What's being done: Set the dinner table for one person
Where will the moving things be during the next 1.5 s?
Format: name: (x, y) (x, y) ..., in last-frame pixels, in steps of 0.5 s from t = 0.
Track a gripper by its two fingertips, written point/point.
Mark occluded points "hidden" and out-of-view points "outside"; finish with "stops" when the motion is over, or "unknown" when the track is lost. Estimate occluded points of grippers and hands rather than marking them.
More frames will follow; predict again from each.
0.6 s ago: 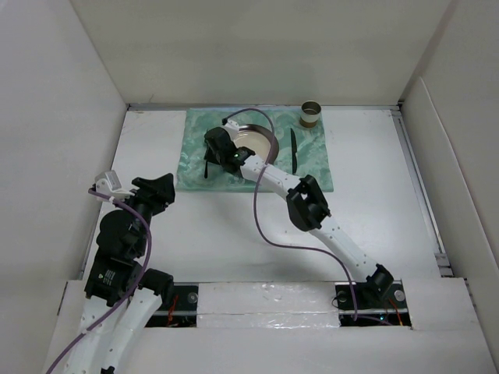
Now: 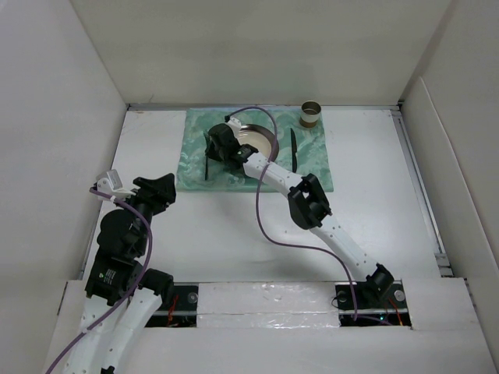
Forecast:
robot's right gripper: (207, 150)/(208, 150) (205, 153)/(212, 155) (219, 122)/(241, 119) (353, 182)/(367, 181)

